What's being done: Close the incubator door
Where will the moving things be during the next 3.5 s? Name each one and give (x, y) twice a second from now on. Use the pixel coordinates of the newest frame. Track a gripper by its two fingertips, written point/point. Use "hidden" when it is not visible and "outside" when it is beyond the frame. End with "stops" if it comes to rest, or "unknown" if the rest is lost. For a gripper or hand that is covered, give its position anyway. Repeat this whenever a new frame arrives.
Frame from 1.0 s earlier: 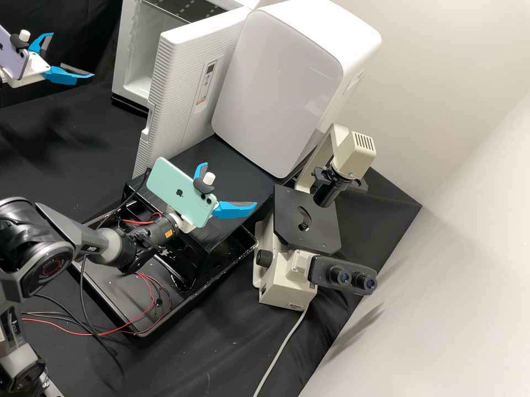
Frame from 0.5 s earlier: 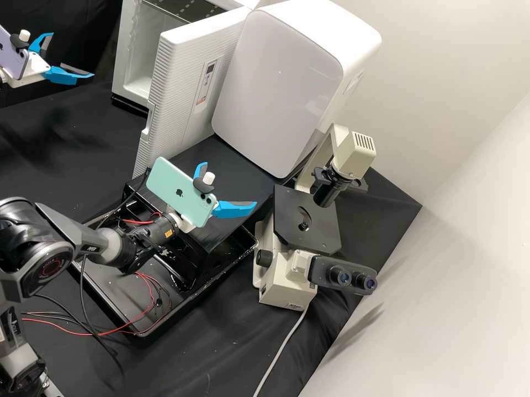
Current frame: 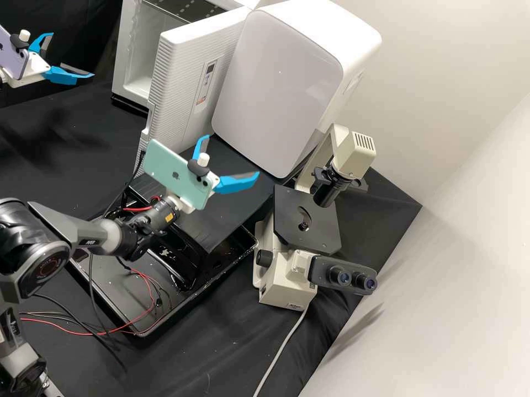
white ribbed incubator door: (189, 91) (189, 91) (189, 91) (188, 90) (178, 82) (171, 69) (172, 64) (175, 60)
right gripper: (210, 136)/(258, 172) (212, 84)/(256, 106) (216, 56)/(249, 66) (222, 44)/(244, 50) (204, 23)/(216, 26) (171, 4)/(184, 4) (166, 0)/(179, 0) (167, 0)/(181, 0)

